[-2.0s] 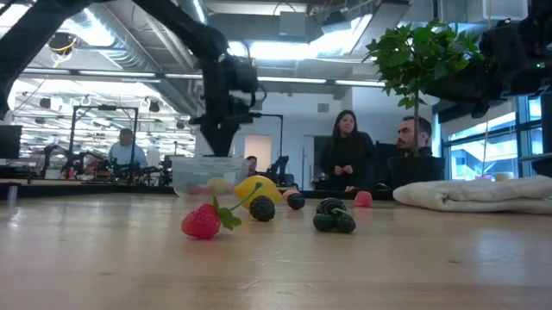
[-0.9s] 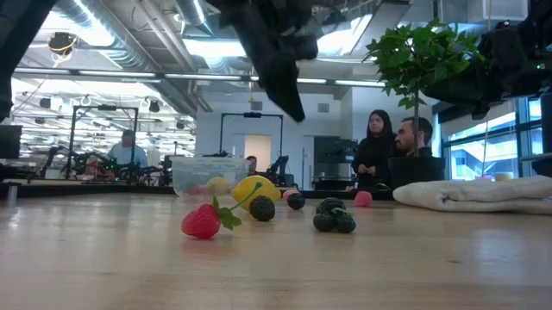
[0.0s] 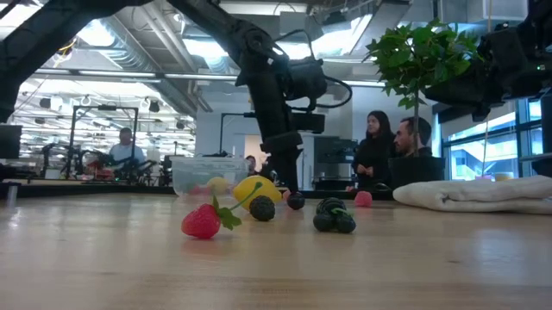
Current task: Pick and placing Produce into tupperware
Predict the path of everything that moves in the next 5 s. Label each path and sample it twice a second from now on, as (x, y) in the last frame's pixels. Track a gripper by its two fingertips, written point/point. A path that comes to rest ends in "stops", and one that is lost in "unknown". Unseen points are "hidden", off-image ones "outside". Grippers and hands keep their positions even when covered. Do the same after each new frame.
small pink fruit: (291, 196) hidden hidden hidden hidden (211, 131) (206, 156) (201, 180) (198, 190) stops
robot's left gripper: (293, 188)/(295, 192) (292, 199)/(294, 203) (292, 200)/(293, 202) (270, 183)/(270, 184) (232, 111)/(236, 111) (210, 141)/(214, 142) (201, 176)/(206, 177) (202, 176)/(210, 178) (213, 150)/(222, 150) (239, 84)/(244, 80) (253, 100)/(254, 95)

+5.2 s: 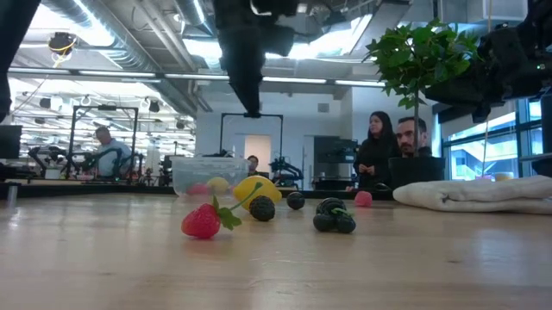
yellow lemon: (257, 193) (257, 193) (257, 193) (257, 193) (257, 193) (257, 193) (257, 193) (257, 194) (256, 194) (239, 131) (228, 125)
robot's left gripper: (255, 119)/(255, 113) (257, 131)/(261, 124) (263, 127)/(269, 117) (258, 162)/(274, 164) (249, 188)/(268, 196) (251, 199)/(270, 206) (251, 200)/(269, 206) (251, 206)/(266, 211) (251, 205)/(266, 210) (231, 140)/(245, 140) (219, 117)/(233, 117)

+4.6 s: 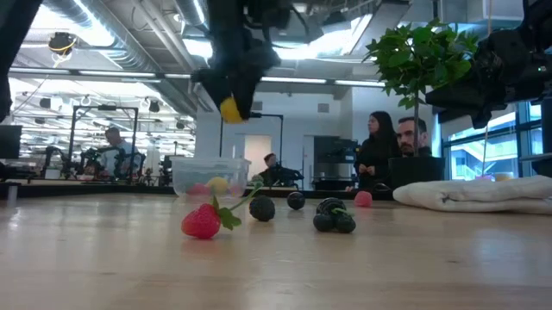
yellow lemon: (233, 110) (226, 131) (222, 159) (219, 184) stops
robot's left gripper: (229, 120)/(243, 119) (223, 129)/(237, 128) (216, 172)/(229, 174) (215, 178)/(229, 180) (220, 131)/(232, 130) (275, 84)/(280, 78) (291, 124)/(292, 120) (290, 134)/(297, 134) (302, 176)/(312, 182) (296, 199)/(306, 206) (295, 202)/(305, 207)

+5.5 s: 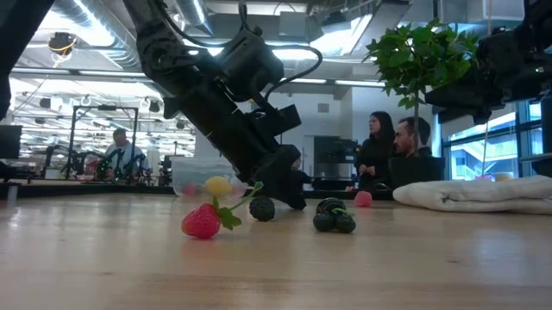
robot's left gripper: (298, 203)/(303, 205) (286, 135)/(291, 134) (221, 109)/(228, 109) (199, 159)/(206, 160) (196, 170)/(204, 170) (223, 127)/(232, 126) (261, 62)/(266, 57) (250, 85)/(248, 79) (248, 85)/(238, 72) (258, 70)/(239, 57) (286, 136)/(253, 129)

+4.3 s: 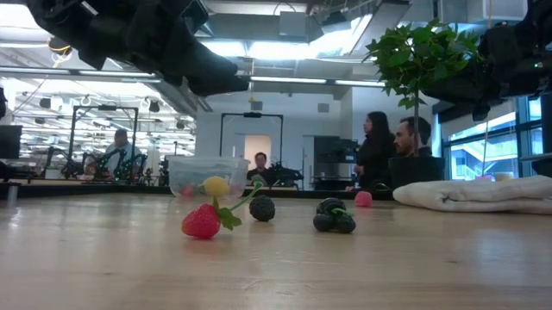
robot's left gripper: (248, 85)/(236, 70) (282, 103)/(254, 97) (293, 176)/(259, 173) (293, 217)/(262, 219) (278, 234)/(259, 235) (268, 244)/(252, 244) (266, 246)/(254, 249) (262, 246)/(252, 250) (253, 244)/(245, 247) (226, 168)/(225, 166) (231, 127)/(235, 126)

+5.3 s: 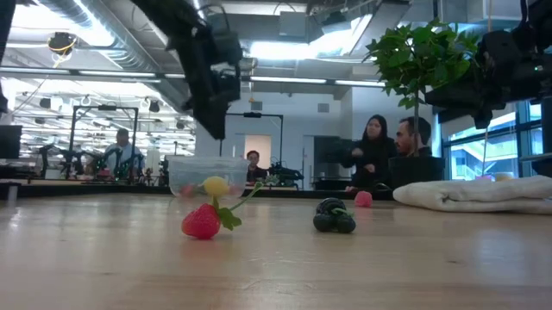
blackberry: hidden (204, 175) (201, 182) (198, 189) stops
robot's left gripper: (218, 140)/(222, 140) (205, 178)/(209, 179) (210, 168)/(217, 168) (236, 86)/(240, 82) (221, 73)/(220, 66) (215, 80)/(213, 74) (213, 91)/(209, 84) (212, 97)/(206, 88) (213, 98)/(208, 92) (212, 100)/(209, 93) (206, 115)/(202, 108)
robot's right gripper: (429, 97)/(429, 100) (429, 98)/(429, 101) (429, 98)/(429, 101) (429, 98)/(429, 101) (427, 89)/(426, 94) (423, 75)/(420, 88) (423, 75)/(420, 89) (423, 76)/(420, 90) (405, 80)/(404, 90) (359, 128)/(367, 129) (356, 175)/(367, 175)

